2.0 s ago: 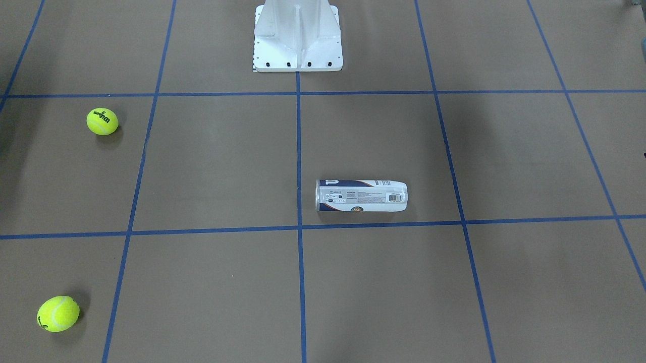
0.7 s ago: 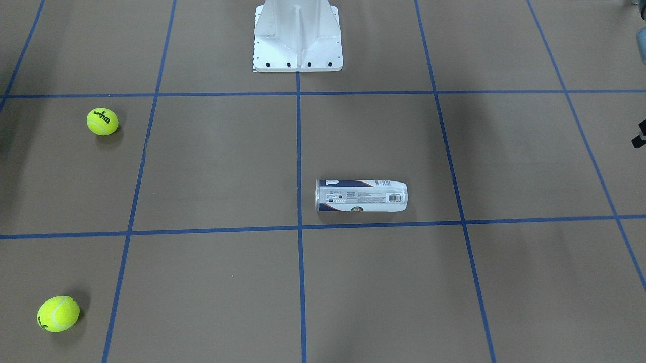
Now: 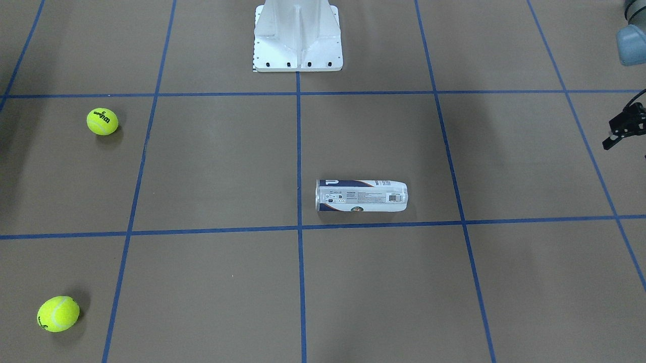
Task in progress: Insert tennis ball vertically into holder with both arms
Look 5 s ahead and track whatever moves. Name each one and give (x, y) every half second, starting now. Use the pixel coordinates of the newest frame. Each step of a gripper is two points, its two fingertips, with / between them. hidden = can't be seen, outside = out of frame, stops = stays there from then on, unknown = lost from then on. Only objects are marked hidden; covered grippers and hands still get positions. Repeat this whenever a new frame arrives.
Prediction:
robot's left gripper: (645, 160)/(605, 148) (603, 178)/(563, 156) (470, 180)/(442, 149) (374, 177)/(357, 141) (333, 182)/(327, 150) (325, 194)/(325, 162) (318, 201)/(320, 170) (318, 209)/(319, 179) (318, 215)/(319, 185) stops

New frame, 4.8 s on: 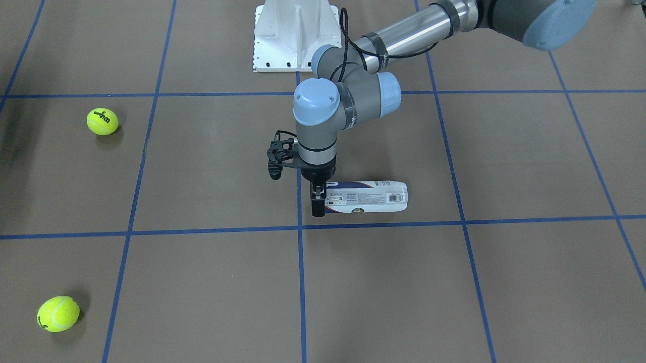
white and navy tennis ball can: (361, 197) (360, 198) (354, 200) (344, 202) (325, 196) (306, 186) (297, 174) (289, 163) (285, 155) stops
robot's left gripper: (319, 215)/(319, 185) (316, 215)/(317, 188) (312, 218)/(313, 193) (297, 218)/(294, 192) (293, 204)/(279, 178) (299, 188)/(276, 159) (294, 173)/(272, 145) (289, 159)/(269, 131) (288, 155)/(268, 128) (291, 156)/(271, 129) (293, 157)/(273, 130)
robot's right gripper: outside outside outside outside outside outside (5, 238)/outside (40, 230)/outside (80, 163)/(42, 164) (103, 134)/(70, 135) (116, 128)/(84, 128)

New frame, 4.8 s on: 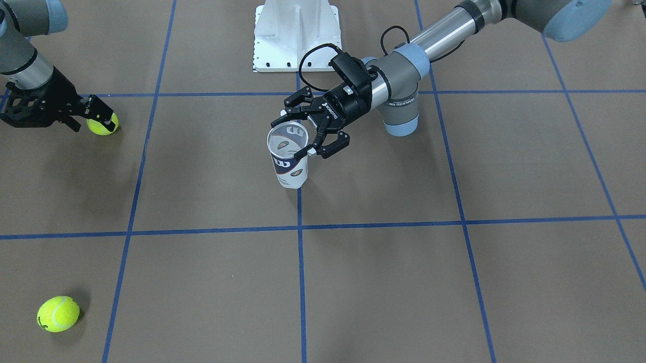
white and navy tennis ball can: (290, 154) (290, 155) (292, 156) (295, 155) (296, 149) (297, 149) (294, 147) (293, 144) stops
yellow tennis ball: (102, 121) (102, 121) (102, 121) (103, 121) (112, 122) (137, 133) (172, 123) (204, 113) (231, 108) (255, 103) (268, 105)
robot's left gripper: (293, 157)/(273, 130) (294, 157)/(274, 130) (295, 157)/(275, 131) (302, 157)/(282, 131) (301, 151)/(281, 124) (302, 150)/(282, 124) (299, 146)/(281, 120) (295, 141)/(277, 116) (293, 137)/(276, 113) (295, 137)/(276, 111) (292, 133)/(273, 106)
robot's right gripper: (114, 130)/(82, 130) (115, 124)/(83, 123) (119, 121)/(87, 121) (117, 123)/(94, 123) (127, 123)/(105, 124) (152, 133)/(129, 135) (197, 125)/(169, 124) (224, 113)/(194, 113) (257, 105)/(227, 105) (276, 105)/(246, 105) (286, 108)/(257, 107)

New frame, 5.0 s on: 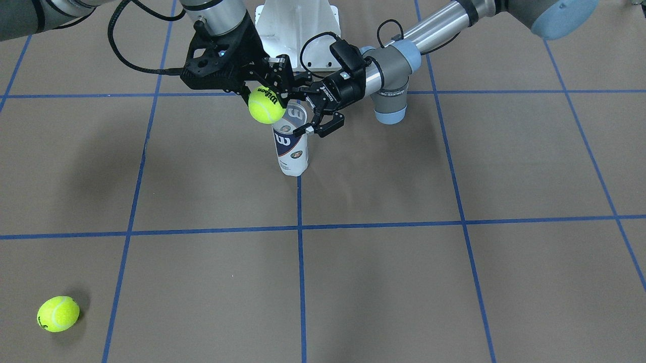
yellow tennis ball: (268, 105) (277, 105) (285, 113) (291, 141) (295, 161) stops
yellow tennis ball: (59, 314) (59, 314) (59, 314) (59, 314) (59, 314) (59, 314) (59, 314) (58, 314) (57, 315) (56, 317) (76, 292)
robot's right gripper: (286, 108)/(256, 107) (298, 109)/(269, 108) (301, 108)/(272, 108) (306, 106)/(266, 105) (304, 106)/(263, 105) (209, 156)/(166, 151) (92, 276)/(48, 268) (58, 315)/(13, 307) (70, 316)/(26, 310) (72, 316)/(34, 311) (80, 308)/(48, 302)

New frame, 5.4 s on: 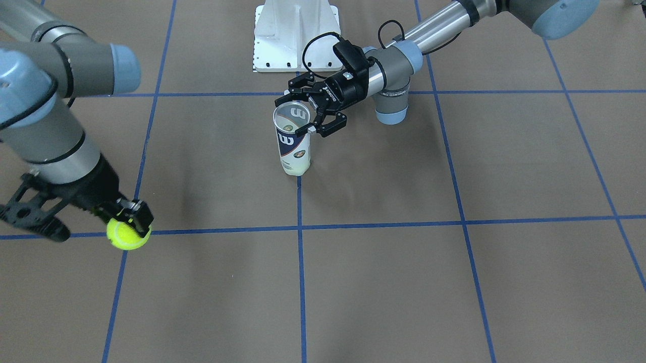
yellow tennis ball: (128, 230) (192, 181) (257, 132) (293, 102) (294, 103) (293, 120) (293, 137) (293, 146) stops
robot's left gripper: (294, 133)/(276, 107) (294, 133)/(275, 106) (293, 132)/(275, 106) (292, 132)/(274, 105) (293, 133)/(275, 107) (293, 133)/(274, 107) (293, 131)/(273, 103) (311, 125)/(289, 95) (373, 170)/(340, 141) (459, 242)/(415, 222) (554, 283)/(507, 273)
robot's right gripper: (146, 233)/(117, 223) (245, 149)/(220, 139) (301, 113)/(275, 105) (308, 106)/(283, 100) (306, 101)/(281, 95) (306, 103)/(272, 93) (302, 105)/(266, 95) (264, 131)/(229, 118) (198, 161)/(162, 146) (100, 199)/(57, 184) (47, 220)/(1, 205)

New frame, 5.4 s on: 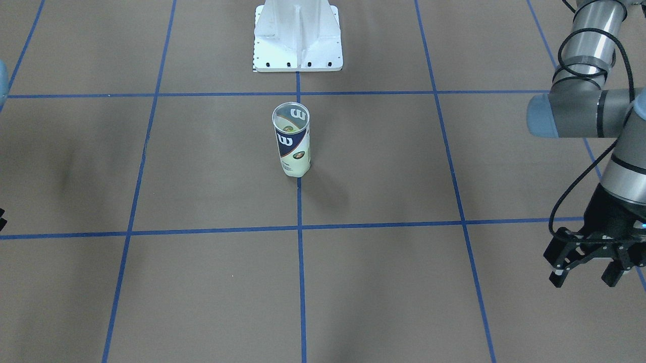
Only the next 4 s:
robot's left gripper: (603, 284)/(553, 283) (633, 261)/(591, 259) outside/(625, 231) outside outside outside outside outside outside
robot's right gripper: (4, 226)/outside outside outside outside outside outside outside outside outside

